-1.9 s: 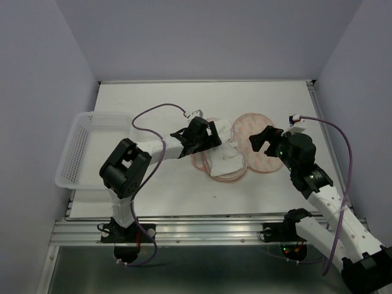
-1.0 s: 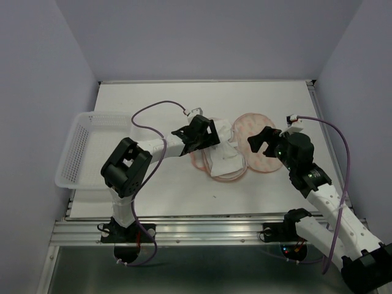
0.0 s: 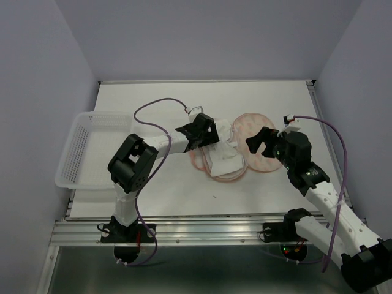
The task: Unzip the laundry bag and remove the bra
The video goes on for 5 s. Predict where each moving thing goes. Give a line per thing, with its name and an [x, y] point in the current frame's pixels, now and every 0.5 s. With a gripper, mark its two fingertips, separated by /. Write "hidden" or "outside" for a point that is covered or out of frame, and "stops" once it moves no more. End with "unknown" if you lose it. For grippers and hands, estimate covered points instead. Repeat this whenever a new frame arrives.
white bra: [224, 150] [223, 150] [223, 148] [220, 146] [219, 148] [219, 148] [220, 148] [218, 146] [206, 135] [186, 124] [139, 127]
robot's left gripper: [200, 143]/[216, 138] [205, 142]/[212, 141] [209, 138]/[209, 138] [210, 131]/[210, 131] [205, 137]/[208, 137] [204, 137]/[210, 136] [207, 137]/[208, 136] [207, 131]/[207, 131] [208, 121]/[208, 121] [191, 106]/[191, 106] [137, 107]/[137, 107]
robot's right gripper: [246, 139]/[263, 141] [246, 140]/[263, 141] [246, 140]/[263, 141] [245, 141]/[262, 143] [242, 145]/[259, 147] [241, 146]/[257, 148] [241, 146]/[257, 147] [241, 147]/[257, 148] [240, 147]/[256, 148] [237, 148]/[252, 148] [232, 149]/[246, 147]

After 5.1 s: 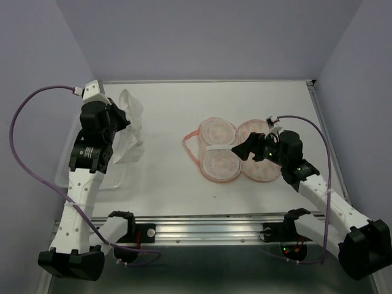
white bra: [128, 130] [121, 149] [119, 150] [114, 152] [110, 153] [110, 156] [110, 156] [108, 157] stops
robot's left gripper: [124, 112]/[124, 112] [103, 130]/[103, 130] [98, 126]/[98, 126] [95, 138]/[95, 138] [82, 137]/[91, 136] [88, 140]/[106, 131] [107, 153]/[122, 143] [110, 159]/[116, 156] [102, 152]/[108, 150] [95, 140]/[115, 131] [117, 131]/[137, 125]
robot's right gripper: [231, 149]/[245, 147] [227, 155]/[240, 151] [226, 156]/[239, 152] [224, 159]/[237, 153] [224, 159]/[237, 153] [223, 159]/[237, 154] [224, 159]/[237, 154] [224, 159]/[237, 154] [223, 160]/[237, 155] [234, 154]/[252, 153] [265, 142]/[284, 151]

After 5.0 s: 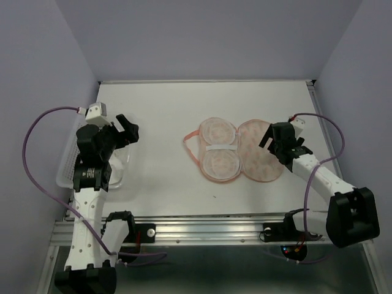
pink patterned laundry bag: [238, 150] [238, 150] [240, 150] [245, 143] [236, 141] [224, 146] [221, 149] stops
robot's left gripper: [117, 131]/[137, 126] [130, 136]/[150, 135] [130, 136]/[150, 135] [129, 136]/[149, 135] [129, 137]/[149, 136] [129, 137]/[149, 136] [128, 137]/[148, 135] [106, 132]/[129, 126] [43, 163]/[73, 152] [34, 191]/[58, 178] [40, 189]/[63, 174]
robot's right gripper: [265, 142]/[284, 151] [279, 147]/[289, 153] [281, 150]/[282, 151] [283, 129]/[283, 129] [248, 116]/[248, 116] [214, 144]/[215, 144] [203, 151]/[220, 148] [246, 118]/[269, 118] [299, 123]/[325, 126] [303, 132]/[328, 134] [295, 132]/[321, 133]

